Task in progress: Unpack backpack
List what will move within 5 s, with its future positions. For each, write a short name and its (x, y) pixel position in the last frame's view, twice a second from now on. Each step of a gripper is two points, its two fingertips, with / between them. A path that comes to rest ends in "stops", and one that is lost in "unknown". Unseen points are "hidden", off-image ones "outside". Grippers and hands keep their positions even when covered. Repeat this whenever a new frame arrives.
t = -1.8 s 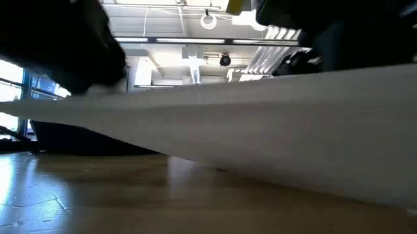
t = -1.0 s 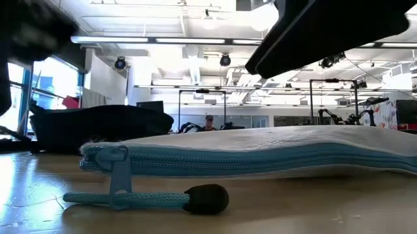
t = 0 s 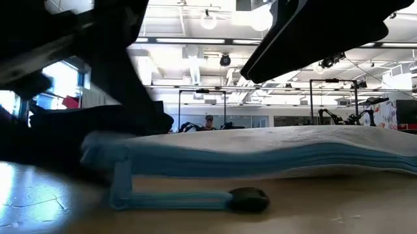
white mesh pouch with blue zipper: (262, 153) (268, 142) (270, 132) (254, 124) (238, 117) (243, 129) (233, 141) (224, 143) (229, 148) (219, 148) (208, 143)
black backpack: (102, 130) (102, 130) (102, 130) (102, 130) (102, 130) (102, 130) (102, 130) (102, 130) (102, 130) (110, 132) (112, 132)
black calculator: hidden hidden hidden hidden hidden hidden (228, 142) (227, 142) hidden (231, 151) (229, 150)
left gripper: (156, 135)/(111, 185) (182, 110)/(161, 134) (202, 87)/(199, 89) (193, 64)/(190, 68) (184, 42)/(181, 47) (148, 40)/(145, 47) (160, 54)/(152, 65) (205, 88)/(202, 112) (198, 131)/(197, 151) (148, 141)/(146, 155) (127, 126)/(123, 135)
right gripper: (241, 73)/(256, 83) (232, 49)/(244, 63) (225, 37)/(235, 53) (231, 70)/(240, 81) (237, 103)/(244, 110) (296, 123)/(303, 128) (290, 128)/(296, 134) (261, 128)/(268, 134) (255, 127)/(263, 133) (296, 137)/(303, 143) (335, 134)/(341, 139)

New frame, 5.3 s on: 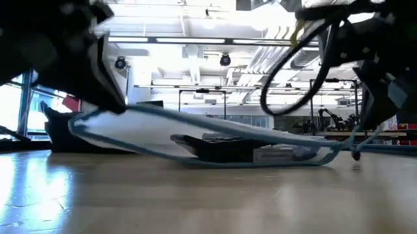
white mesh pouch with blue zipper: (202, 138) (213, 119) (225, 118) (222, 119) (215, 119) (210, 118) (215, 124) (208, 124) stops
black calculator: (227, 149) (222, 149) (220, 150) (226, 151) (235, 137) (243, 99) (260, 53) hidden hidden hidden hidden
box of playing cards: (273, 155) (282, 157) (287, 160) (292, 160) (299, 160) (312, 160) (354, 171) stops
flat blue and purple packet: (305, 152) (322, 155) (340, 158) (342, 159) hidden (345, 155) (326, 154) hidden hidden hidden hidden
white USB charger: hidden hidden hidden hidden hidden hidden (237, 151) (228, 151) stops
left gripper: (126, 106)/(121, 113) (163, 53)/(158, 59) (174, 48)/(168, 54) (178, 52)/(171, 58) (181, 52)/(174, 57) (172, 54)/(166, 59) (157, 75)/(151, 80) (156, 77)/(150, 83) stops
right gripper: (357, 127)/(364, 131) (307, 73)/(318, 81) (251, 74)/(277, 102) (238, 118)/(272, 158) (231, 122)/(259, 153) (225, 96)/(243, 138) (247, 55)/(258, 94) (259, 76)/(267, 100) (251, 118)/(260, 129) (246, 118)/(257, 121) (273, 53)/(282, 58)

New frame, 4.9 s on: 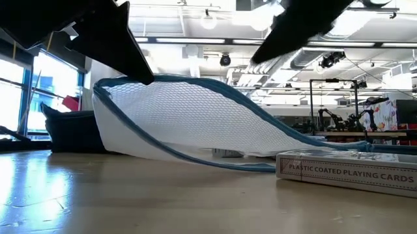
white mesh pouch with blue zipper: (208, 124) (209, 125) (209, 125) (208, 126) (208, 127) (207, 129) (207, 129) (207, 129) (208, 129) (220, 119) (214, 115)
box of playing cards: (355, 172) (356, 172) (356, 172) (368, 172) (414, 172) (416, 172) (374, 84) (371, 120) (363, 146) (360, 151) (360, 151)
left gripper: (154, 79)/(147, 84) (157, 81)/(151, 86) (155, 82)/(149, 88) (155, 83)/(148, 88) (153, 84)/(147, 90) (151, 86)/(144, 92) (150, 86)/(143, 92) (150, 86)/(143, 92) (151, 86)/(145, 92) (181, 54)/(175, 60) (194, 39)/(188, 45)
right gripper: (251, 61)/(257, 64) (333, 31)/(351, 43) (340, 132)/(352, 134) (359, 156)/(416, 186) (413, 156)/(416, 176) (416, 153)/(416, 179) (390, 71)/(414, 97) (371, 124)/(390, 118) (321, 116)/(335, 114) (331, 95)/(343, 102) (325, 110)/(336, 117)

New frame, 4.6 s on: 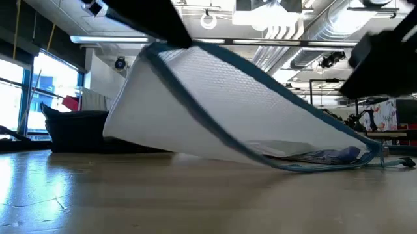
white mesh pouch with blue zipper: (225, 116) (210, 115) (196, 114) (196, 115) (199, 117) (199, 118) (199, 120) (199, 120) (199, 120) (199, 121) (206, 120)
flat blue and purple packet: (323, 156) hidden hidden hidden (371, 112) (393, 105) (399, 136) (409, 151) (416, 153) stops
pale green and white packet: (280, 148) hidden hidden hidden (264, 157) (264, 157) (264, 157) (264, 157) (264, 157) (264, 157) (332, 116)
left gripper: (192, 43)/(186, 49) (194, 38)/(189, 44) (197, 33)/(191, 38) (196, 38)/(189, 43) (194, 45)/(187, 51) (193, 48)/(186, 54) (192, 52)/(185, 58) (192, 53)/(185, 59) (191, 54)/(184, 60) stops
right gripper: (340, 91)/(352, 99) (319, 116)/(331, 123) (299, 141)/(310, 148) (345, 131)/(352, 139) (413, 90)/(416, 103) (402, 87)/(404, 95) (365, 117)/(372, 112) (332, 113)/(340, 111) (284, 120)/(292, 128) (250, 148)/(263, 159) (323, 104)/(334, 119)

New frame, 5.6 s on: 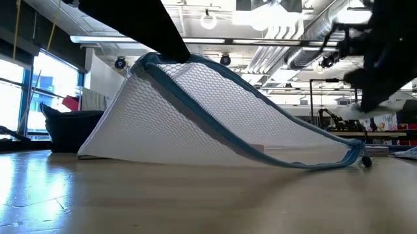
white mesh pouch with blue zipper: (208, 120) (208, 122) (215, 116) (225, 101) (233, 108) (235, 123) (227, 141) (222, 145) (227, 144) (228, 138) (226, 136)
pale green and white packet: (378, 109) (397, 144) stops
white USB charger: hidden hidden hidden hidden hidden hidden (235, 151) (230, 150) (245, 152) hidden hidden
small pink eraser: (255, 151) (255, 152) hidden hidden hidden hidden (251, 149) (245, 148) (262, 150) hidden hidden
left gripper: (190, 57)/(183, 63) (192, 60)/(185, 66) (200, 44)/(194, 50) (199, 0)/(192, 0) (206, 12)/(199, 17) (210, 19)/(203, 27) outside (210, 112)/(228, 81) (205, 134)/(217, 126) (205, 132)/(212, 131) (205, 132)/(212, 131)
right gripper: (360, 107)/(366, 113) (340, 104)/(360, 126) (321, 39)/(345, 58) (309, 110)/(330, 114) (293, 112)/(306, 119) (281, 113)/(291, 121) (276, 122)/(285, 131) (276, 136)/(282, 149) (279, 139)/(287, 153) (277, 132)/(287, 145) (273, 130)/(284, 142)

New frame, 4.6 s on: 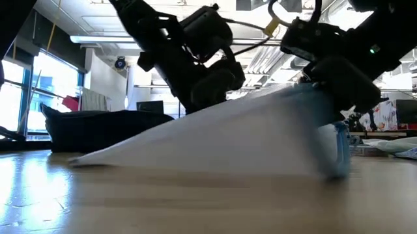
white mesh pouch with blue zipper: (228, 136) (226, 136) (223, 135) (222, 135) (220, 139) (213, 151) (205, 158) (197, 160) (189, 161) (186, 160) (186, 158)
white USB charger: hidden hidden hidden (282, 155) (282, 151) (315, 127) (336, 118) (337, 131) (339, 144) (340, 149) (340, 149)
left gripper: (205, 131)/(212, 130) (205, 132)/(212, 131) (205, 133)/(212, 131) (205, 133)/(212, 132) (206, 135)/(212, 134) (208, 146)/(215, 144) (220, 144)/(224, 144) (246, 122)/(243, 130) (271, 99)/(261, 115) (258, 103)/(249, 123) (220, 125)/(215, 145)
right gripper: (277, 130)/(287, 143) (272, 130)/(283, 142) (267, 131)/(279, 141) (263, 136)/(276, 146) (270, 147)/(285, 164) (312, 120)/(325, 136) (330, 103)/(341, 118) (314, 102)/(322, 112) (298, 101)/(303, 107) (292, 101)/(296, 106) (293, 103)/(297, 108)

